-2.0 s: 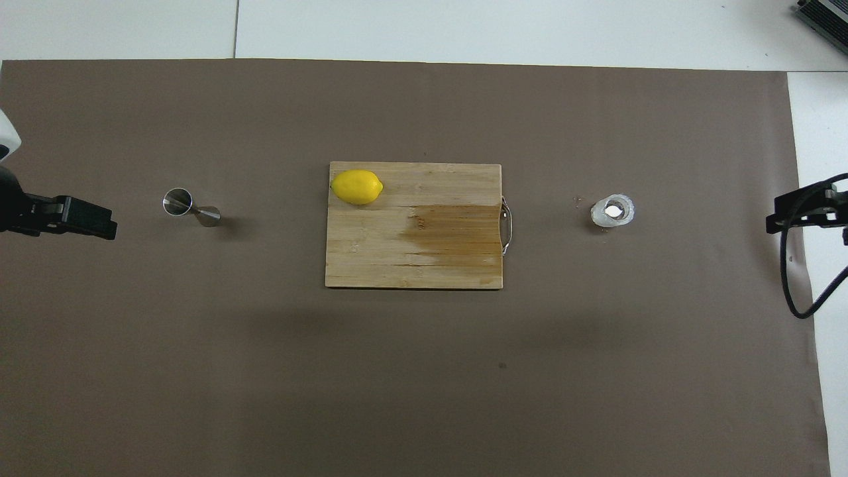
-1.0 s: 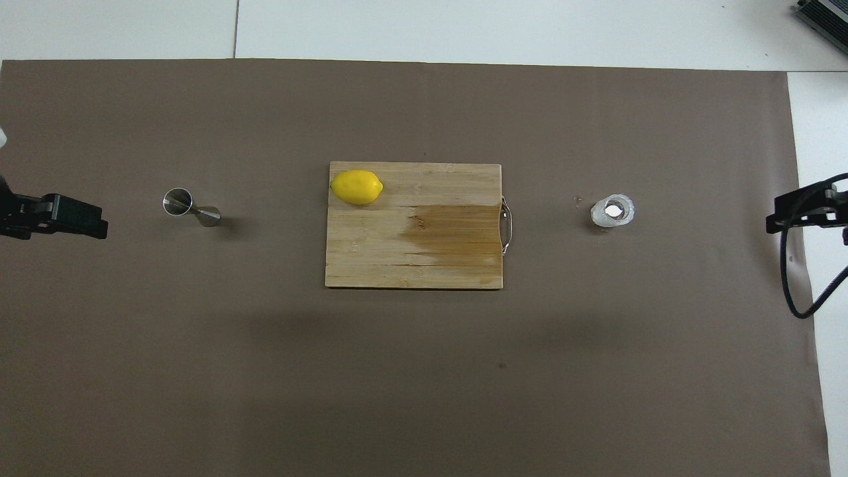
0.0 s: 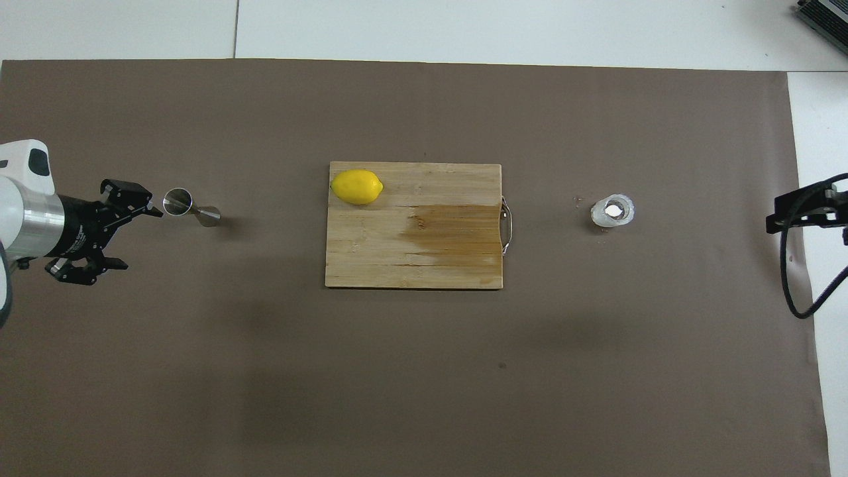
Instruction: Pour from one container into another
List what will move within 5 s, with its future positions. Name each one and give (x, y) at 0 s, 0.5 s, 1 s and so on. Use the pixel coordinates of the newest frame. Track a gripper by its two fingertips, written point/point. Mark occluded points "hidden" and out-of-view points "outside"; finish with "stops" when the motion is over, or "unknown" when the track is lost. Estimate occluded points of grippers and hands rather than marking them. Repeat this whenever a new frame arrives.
steel jigger: (189, 208) (189, 208) (189, 208) (189, 208) (189, 208) (189, 208) (189, 208) (189, 209) (188, 209) (189, 204) (205, 188)
robot's left gripper: (145, 198)/(144, 255) (131, 187)/(161, 231) (141, 190)/(173, 228) (163, 192)/(196, 227) (161, 191)/(194, 226) (162, 188)/(194, 219) (168, 187)/(198, 216) (172, 190)/(195, 212) (176, 192)/(193, 209) (181, 176)/(197, 194) (252, 156)/(268, 174)

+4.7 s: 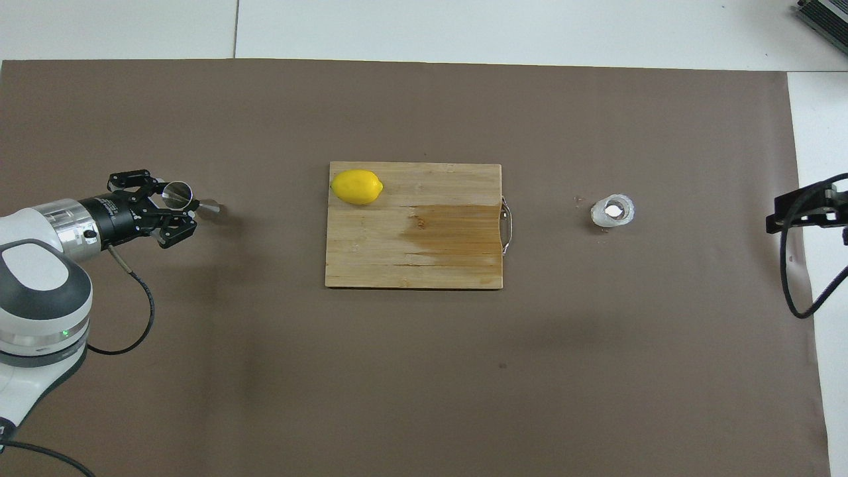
steel jigger: (189, 201) (213, 182) (387, 197) (463, 197) (485, 209) (485, 219) (479, 224) (478, 225) (476, 229) (475, 231) (471, 223)
robot's left gripper: (189, 168)/(204, 185) (296, 156)/(311, 176) (413, 180)/(428, 202) (466, 175)/(482, 194) (491, 194)/(506, 213) (485, 200)/(500, 218) (482, 207)/(493, 220) (483, 209)/(491, 219) (481, 213)/(490, 223) (473, 208)/(494, 233) (465, 203)/(498, 241)

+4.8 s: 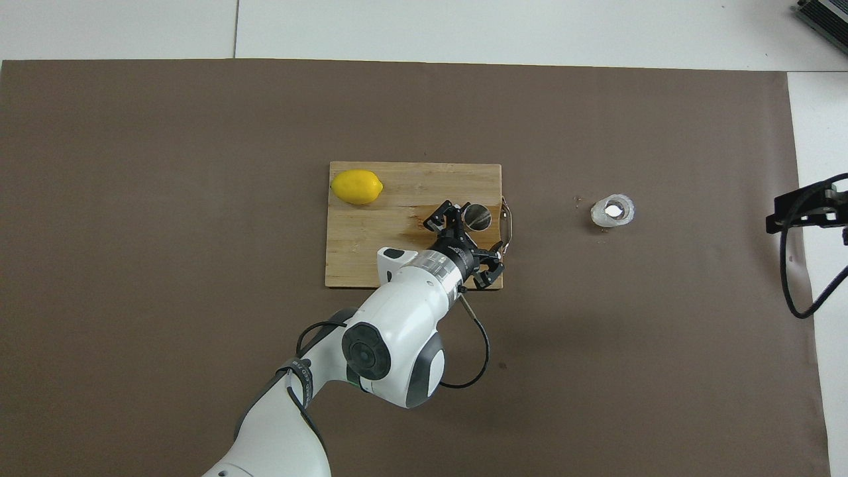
robot's left gripper: (466, 204)/(497, 240) (466, 200)/(500, 238) (447, 180)/(481, 224) (369, 146)/(389, 203) (281, 109)/(296, 168) (201, 110)/(204, 169) (192, 141)/(152, 180) (165, 179)/(103, 191) (137, 209)/(64, 211) (130, 224)/(55, 224) (122, 225)/(47, 226)
robot's right gripper: (845, 236)/(773, 225) (845, 236)/(773, 225) (845, 241)/(773, 230) outside/(775, 240) (831, 221)/(770, 241) (744, 206)/(712, 247) (683, 189)/(668, 233) (633, 197)/(625, 240) (610, 197)/(606, 239) (609, 195)/(605, 238) (601, 198)/(598, 224)

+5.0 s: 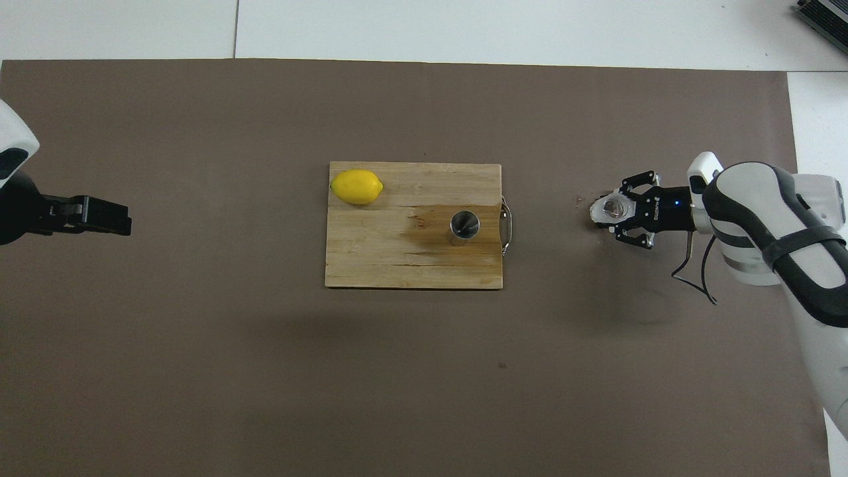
small clear glass: (611, 209) (610, 209) (563, 188) (501, 191) (494, 202) (490, 212) (496, 211) hidden hidden hidden hidden
robot's right gripper: (600, 199)/(598, 223) (597, 197)/(594, 220) (552, 179)/(547, 204) (496, 184)/(491, 209) (506, 185)/(504, 212) (496, 198)/(497, 225) (502, 194)/(502, 221) (496, 197)/(497, 225) (493, 199)/(494, 227) (494, 199)/(495, 227) (501, 194)/(499, 223)

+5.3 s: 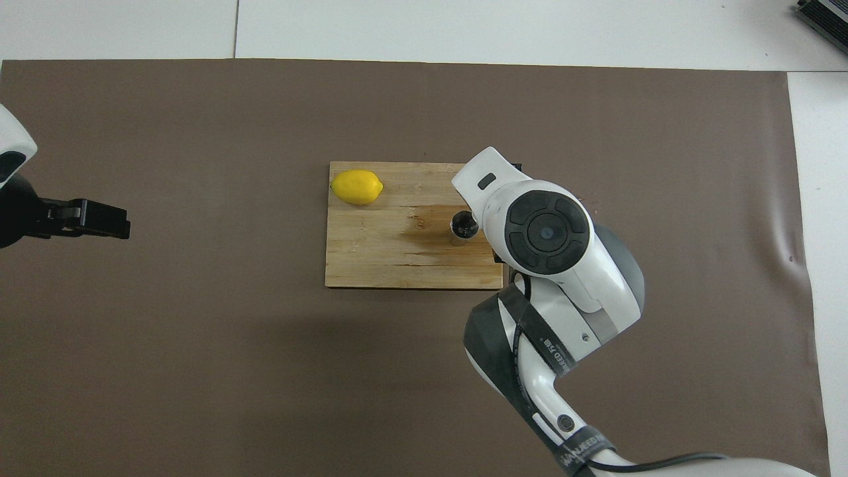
small clear glass: hidden (485, 209) (521, 181) (541, 180) (582, 185) (619, 208) stops
robot's right gripper: (500, 194)/(497, 223) (495, 184)/(489, 213) (523, 169)/(518, 198) (571, 168)/(567, 195) (603, 179)/(599, 205) (607, 196)/(604, 220) (612, 187)/(607, 228) (625, 175)/(616, 222) (651, 192)/(628, 231) (675, 227)/(629, 247) (736, 224)/(676, 228)

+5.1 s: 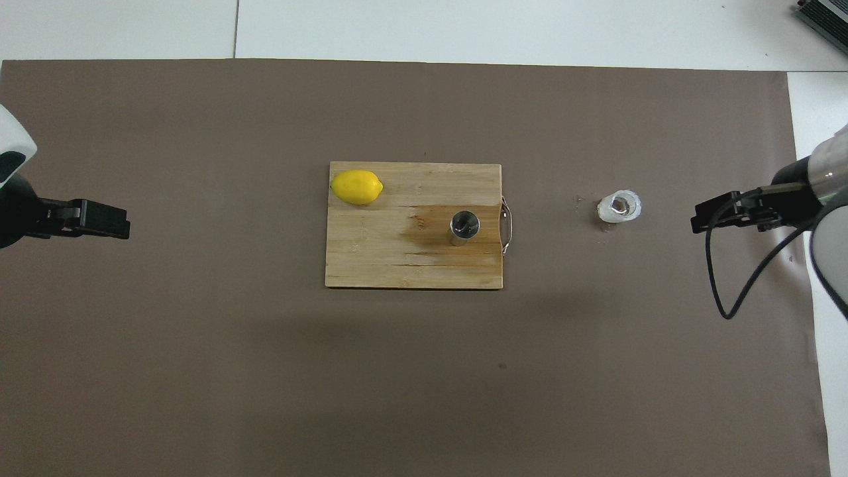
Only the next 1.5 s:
robot's right gripper: (760, 223)/(698, 224) (804, 228)/(738, 227) (826, 241)/(759, 238) (831, 239)/(762, 236)

